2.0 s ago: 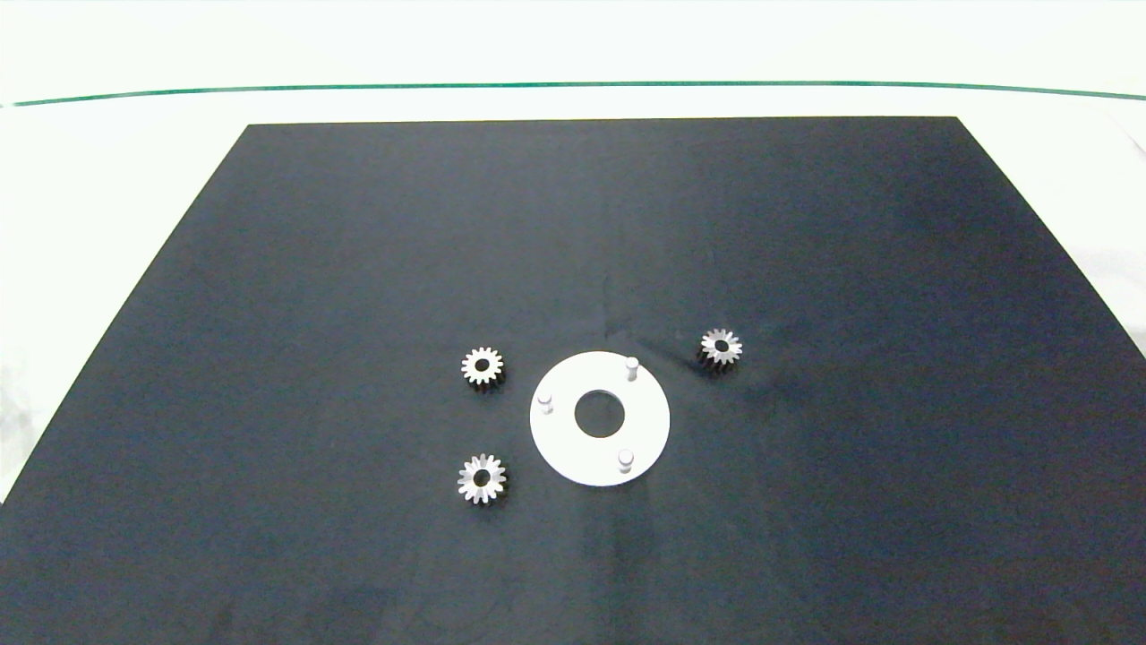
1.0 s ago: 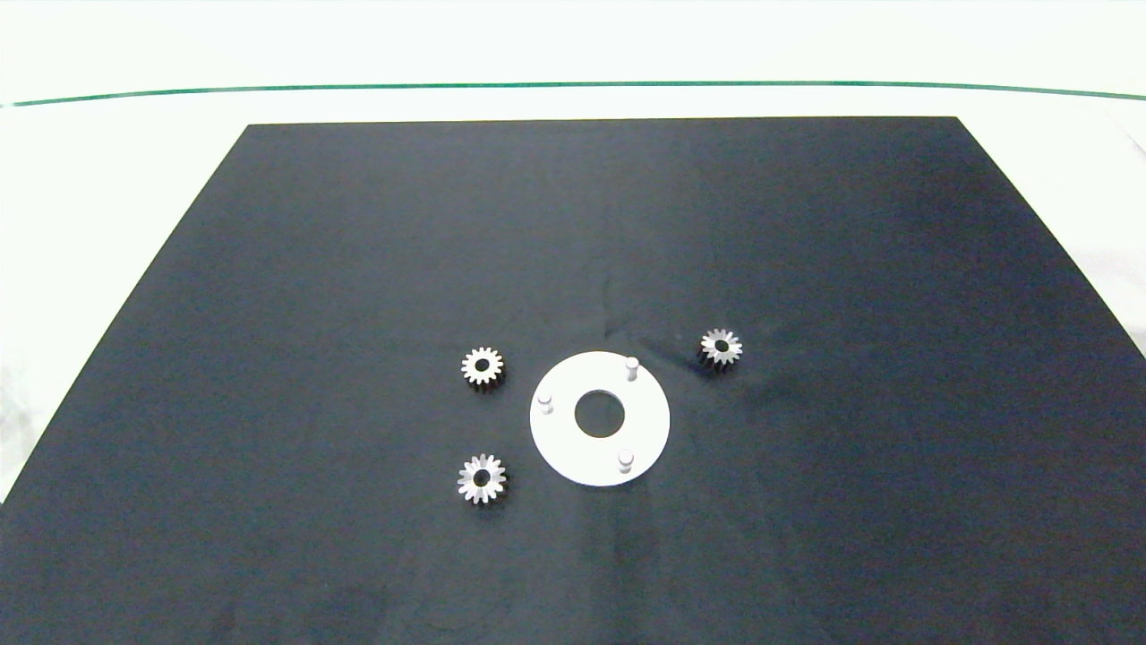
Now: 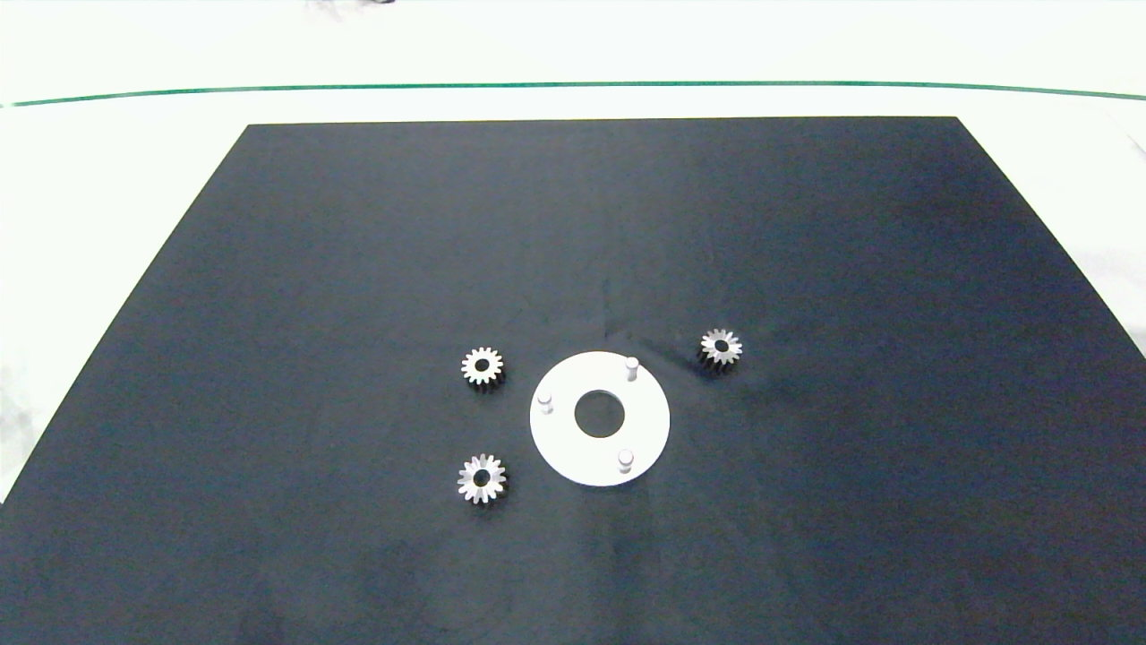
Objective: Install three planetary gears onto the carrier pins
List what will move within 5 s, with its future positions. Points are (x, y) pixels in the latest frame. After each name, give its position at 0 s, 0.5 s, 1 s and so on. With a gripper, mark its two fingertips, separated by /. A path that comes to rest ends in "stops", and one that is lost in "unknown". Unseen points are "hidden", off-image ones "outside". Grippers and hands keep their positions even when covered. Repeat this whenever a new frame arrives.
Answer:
robot's left gripper: outside outside/(46, 643) outside/(88, 504) (35, 390)/(176, 425) (46, 388)/(184, 419) (47, 393)/(185, 424) (41, 395)/(180, 428) (38, 397)/(177, 431) (34, 396)/(175, 431) stops
robot's right gripper: outside outside (1111, 500)/outside (969, 400)/(1062, 350) (833, 375)/(906, 321) (753, 361)/(817, 312) (722, 359)/(784, 311) (700, 357)/(760, 309) (698, 365)/(747, 321) (704, 359)/(744, 323) (707, 356)/(739, 329)

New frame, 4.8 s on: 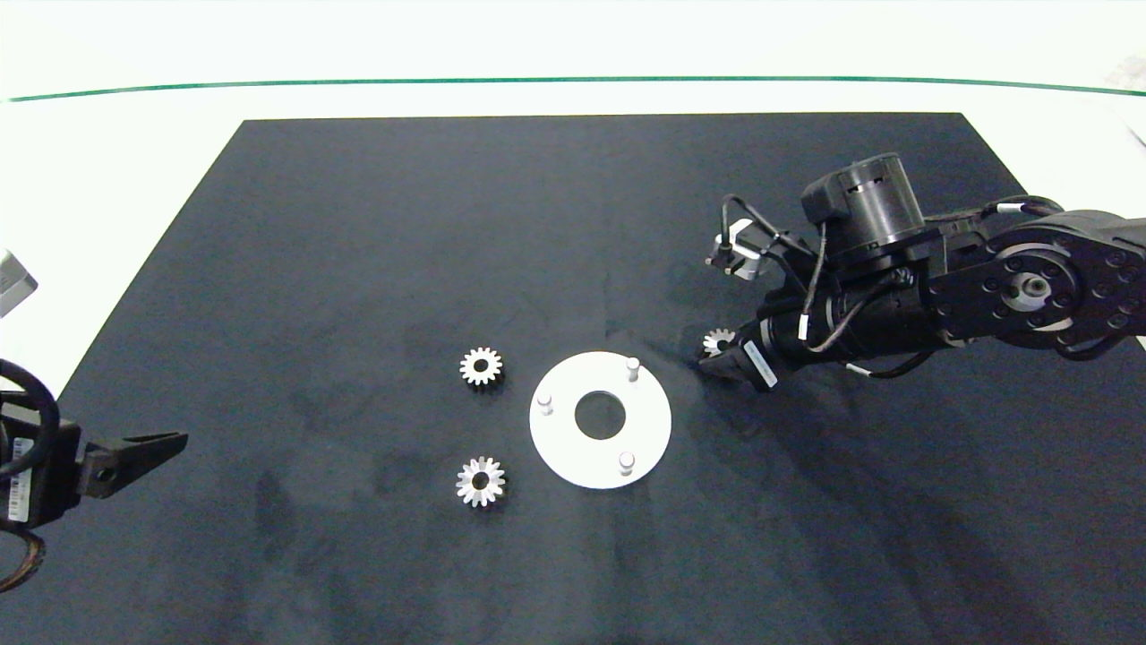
small silver gear: (722, 349) (722, 349) (722, 348) (732, 343) (705, 351) (669, 377) (652, 408) (639, 434) (633, 447) (630, 453) (628, 455)
robot's left gripper: (30, 398)/(171, 433) (24, 396)/(167, 431) (22, 396)/(166, 431) (22, 396)/(166, 431) (14, 396)/(160, 432) (1, 395)/(150, 432) outside/(135, 431) outside/(133, 433) stops
robot's right gripper: (707, 356)/(742, 325) (709, 355)/(735, 332) (712, 353)/(729, 338) (718, 347)/(735, 332) (709, 345)/(727, 324) (654, 387)/(673, 361) (637, 425)/(655, 397) (627, 447)/(644, 418) (623, 458)/(639, 430) stops

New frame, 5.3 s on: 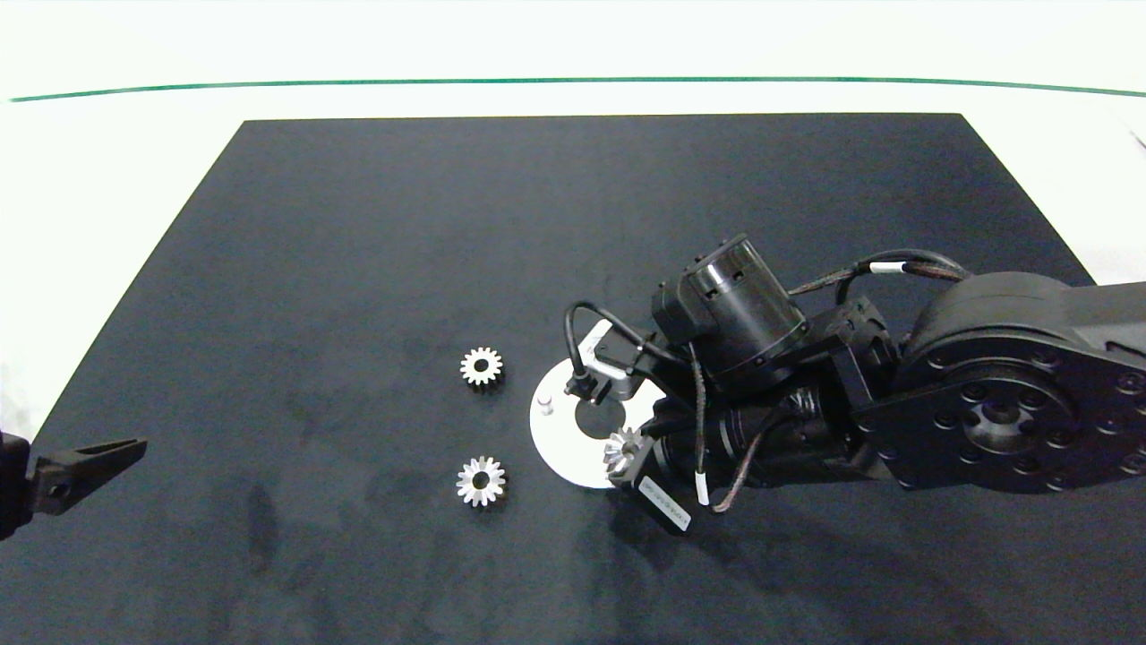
robot's left gripper: outside/(129, 440) outside/(128, 440) outside/(131, 440) (27, 404)/(167, 449) (139, 377)/(253, 440) (274, 427)/(374, 478) (390, 433)/(483, 487) (425, 463)/(513, 534) (437, 441)/(514, 515) (434, 435)/(508, 505) (437, 445)/(503, 510)
robot's right gripper: (617, 463)/(633, 437) (591, 500)/(647, 409) (595, 489)/(654, 398) (732, 428)/(808, 334) (933, 425)/(1027, 332) (1026, 457)/(1119, 355) (1053, 478)/(1144, 371) (1069, 493)/outside (1096, 508)/outside (1097, 513)/outside (1090, 524)/outside

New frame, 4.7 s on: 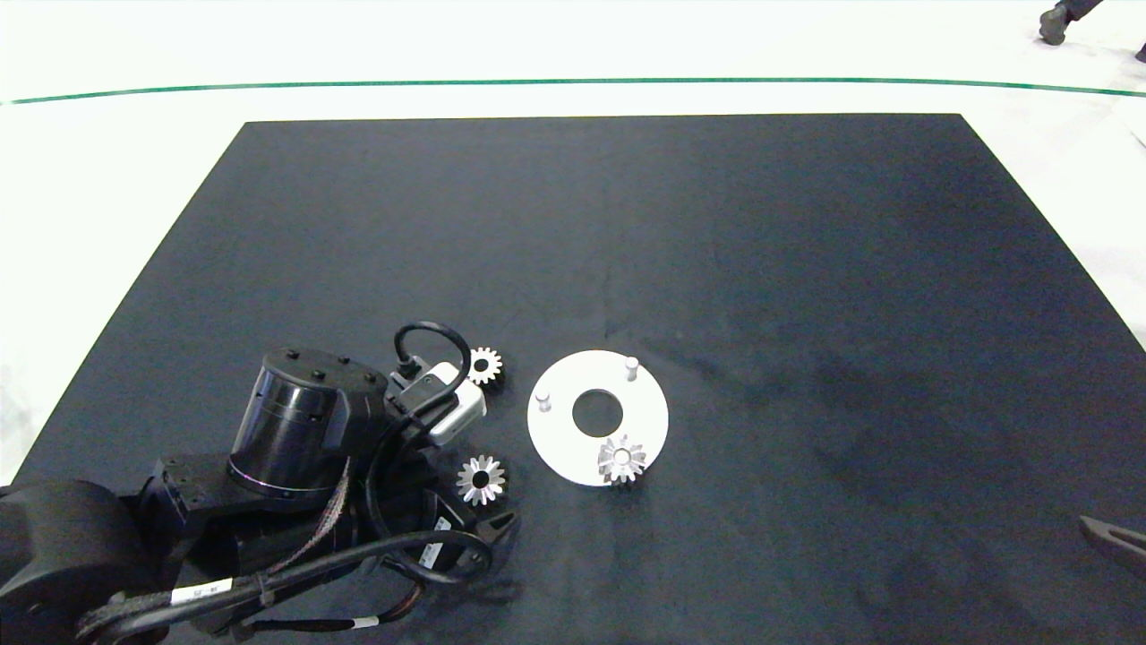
small silver gear: (482, 480) (482, 480) (482, 480) (482, 480) (482, 478) (482, 466) (491, 446) (526, 407) (556, 380) (555, 387) (547, 384)
robot's left gripper: (434, 438)/(506, 508) (441, 452)/(501, 512) (453, 453)/(503, 502) (459, 460)/(497, 498) (464, 466)/(491, 493) (469, 467)/(485, 483) (473, 448)/(484, 461) (502, 388)/(514, 401) (546, 373)/(558, 386) (548, 383)/(560, 395) (538, 378)/(549, 390)
robot's right gripper: (1093, 518)/outside (1090, 529)/outside (1090, 535)/outside (1090, 534)/outside (1101, 526)/outside (1132, 531)/outside (1132, 537)/outside (1129, 542)/outside stops

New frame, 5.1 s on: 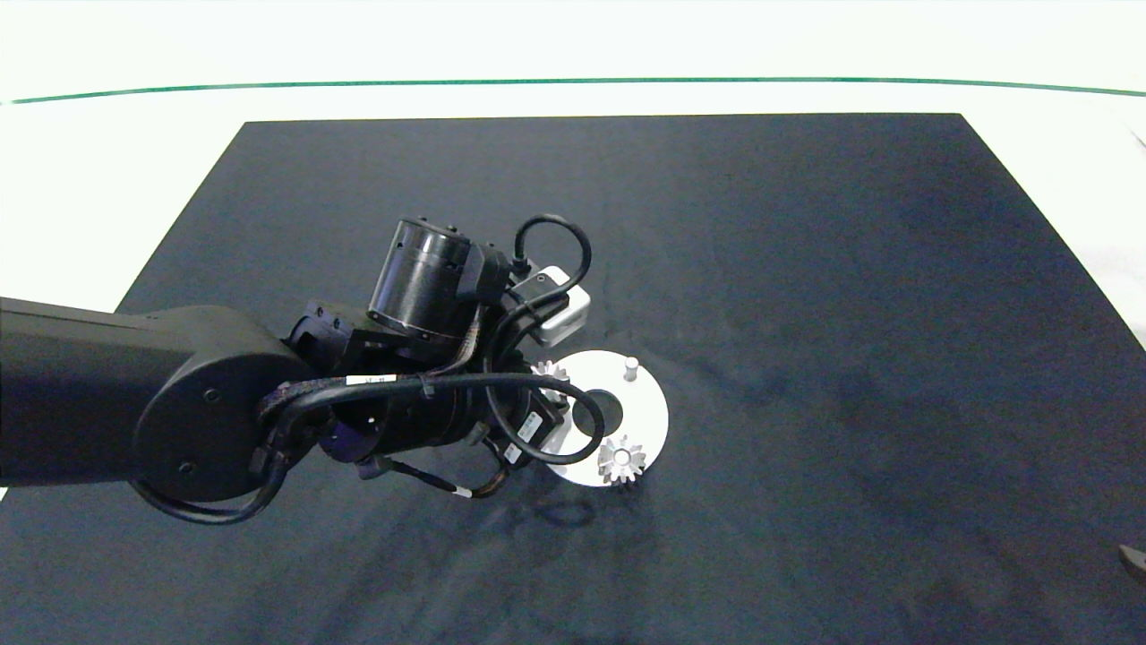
robot's left gripper: (538, 377)/(549, 390) (535, 379)/(546, 391) (535, 381)/(546, 393) (538, 382)/(549, 394) (541, 374)/(552, 385) (523, 382)/(534, 394) (496, 354)/(561, 425) (495, 329)/(564, 397) (435, 312)/(516, 356) (416, 321)/(495, 367) (426, 322)/(501, 372)
robot's right gripper: (1136, 547)/outside (1138, 548)/outside (1144, 546)/outside outside outside outside outside outside outside stops

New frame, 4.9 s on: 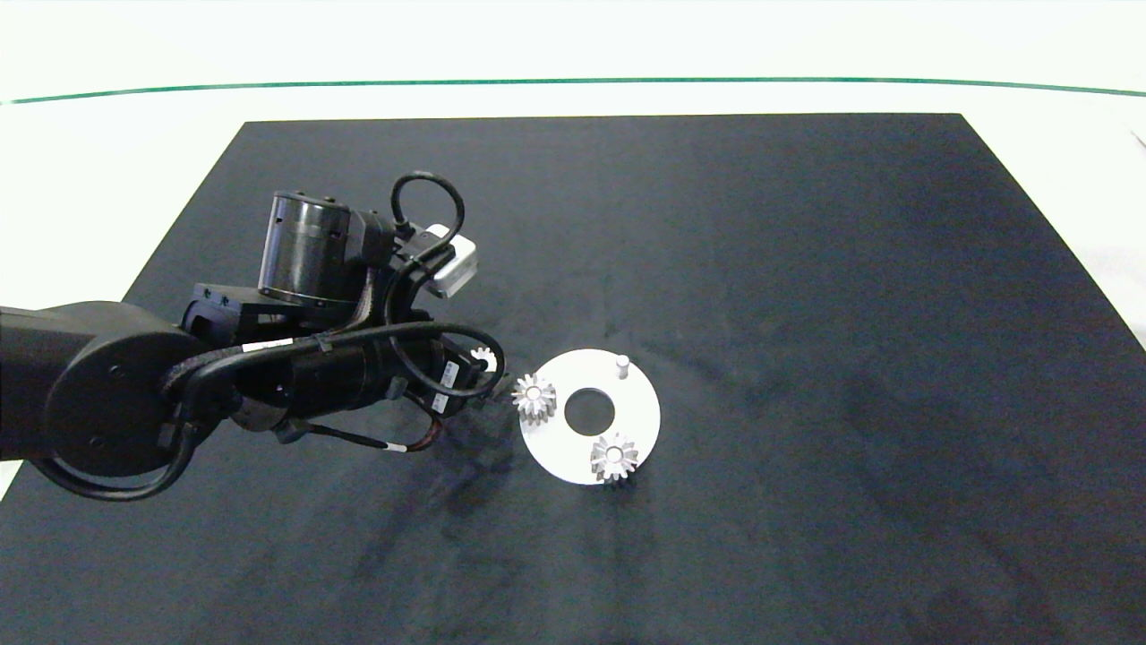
small silver gear: (482, 367) (482, 367) (482, 367) (482, 367) (482, 367) (482, 367) (483, 368) (484, 368) (485, 369) (518, 359) (550, 349)
robot's left gripper: (425, 319)/(501, 369) (428, 335)/(501, 386) (442, 337)/(514, 389) (444, 344)/(515, 396) (450, 340)/(510, 384) (460, 350)/(508, 386) (467, 353)/(504, 380) (473, 356)/(499, 375) (476, 358)/(491, 369) (478, 334)/(485, 339) (509, 315)/(515, 320)

